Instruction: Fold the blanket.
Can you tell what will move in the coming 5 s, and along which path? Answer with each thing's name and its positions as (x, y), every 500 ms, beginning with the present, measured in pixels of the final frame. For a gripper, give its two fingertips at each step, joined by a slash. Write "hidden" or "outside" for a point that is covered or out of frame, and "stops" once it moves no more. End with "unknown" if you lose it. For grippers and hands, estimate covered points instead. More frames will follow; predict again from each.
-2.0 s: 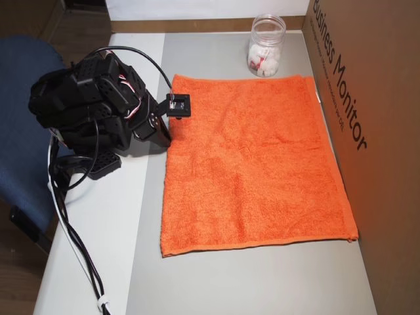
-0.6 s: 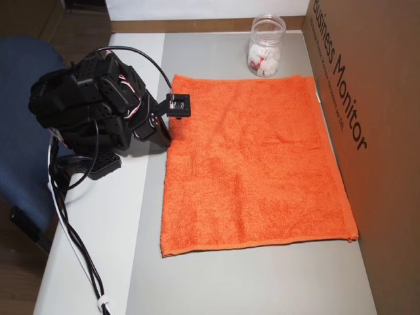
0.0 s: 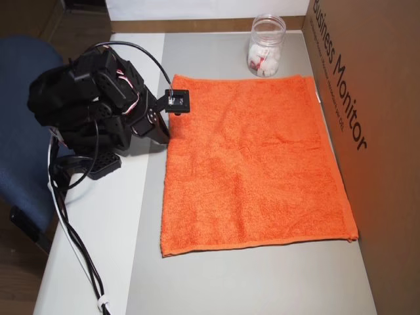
black robot gripper: (169, 139)/(167, 143) (171, 138)/(167, 143) (172, 138)/(168, 142) (163, 151)/(158, 156) (146, 185)/(137, 189) (153, 210)/(136, 221) (161, 236)/(134, 252) (168, 239)/(141, 257) (174, 232)/(150, 251) (178, 231)/(156, 250) (184, 228)/(162, 249)

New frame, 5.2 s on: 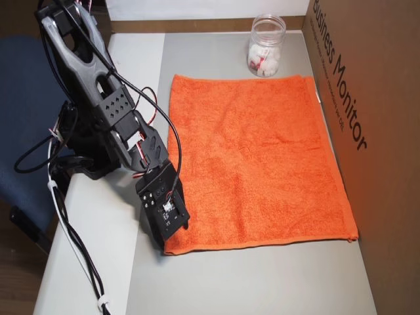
orange towel: (253, 165) (254, 165) (255, 164) (257, 163) (261, 160) (270, 152) (274, 142) (276, 133) (278, 131) (278, 134) (278, 136)
black robot gripper: (186, 228)/(165, 249) (186, 227)/(179, 233) (184, 226)/(179, 230) (188, 210)/(183, 214) (202, 177)/(199, 183) (245, 115)/(244, 124) (284, 69)/(285, 78) (300, 44)/(301, 51) (301, 46)/(303, 51) (293, 65)/(295, 70) (287, 71)/(292, 78)

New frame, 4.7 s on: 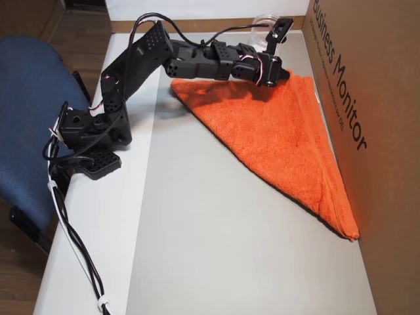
black robot gripper: (288, 72)/(289, 76) (286, 69)/(293, 77) (284, 60)/(290, 66) (272, 50)/(279, 56) (255, 40)/(261, 46) (233, 32)/(236, 38) (206, 40)/(200, 42) (189, 59)/(176, 61) (180, 73)/(166, 75) (182, 80)/(167, 83) (184, 87)/(167, 90)

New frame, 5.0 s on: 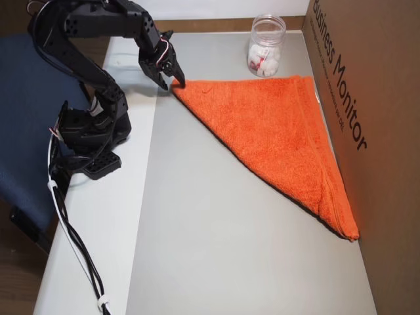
orange towel: (278, 136) (278, 136) (278, 136) (278, 136) (277, 138) (270, 137) (262, 135) (260, 134) (261, 132) (265, 132) (270, 134)
black robot gripper: (184, 87)/(167, 90) (186, 86)/(170, 91) (188, 85)/(172, 91) (179, 88)/(172, 91) (177, 93)/(170, 94) (174, 78)/(168, 81) (171, 63)/(167, 67) (178, 45)/(175, 50) (196, 28)/(193, 34) (229, 24)/(227, 32) (265, 40)/(264, 48)

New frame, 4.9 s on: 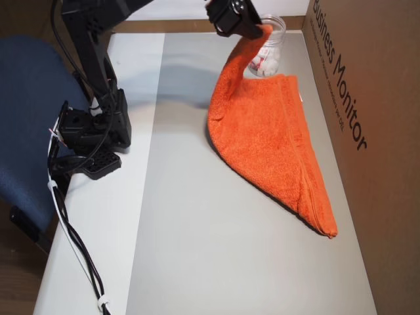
orange towel: (270, 133) (271, 139) (273, 145) (274, 150) (275, 151) (276, 152) (276, 152) (276, 151) (277, 151) (283, 153) (288, 154)
black robot gripper: (262, 28)/(261, 36) (277, 88)/(274, 94) (293, 148)/(286, 153) (303, 192)/(293, 197) (294, 177)/(280, 184) (288, 167)/(270, 175) (287, 166)/(268, 175) (288, 167)/(271, 174) (288, 155)/(279, 158) (295, 128)/(287, 133) (302, 100)/(295, 108)

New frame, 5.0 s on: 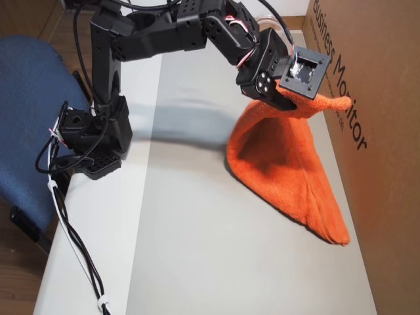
orange towel: (288, 154) (294, 169) (301, 184) (307, 198) (307, 201) (307, 203) (307, 203) (307, 203) (307, 203) (307, 203) (303, 203)
black robot gripper: (302, 100)/(295, 108) (308, 145)/(301, 152) (315, 190)/(306, 197) (322, 234)/(311, 241) (318, 253)/(305, 263) (315, 263)/(302, 275) (317, 237)/(307, 248) (319, 212)/(313, 220) (321, 191)/(319, 198) (322, 189)/(320, 196) (315, 188)/(313, 195)

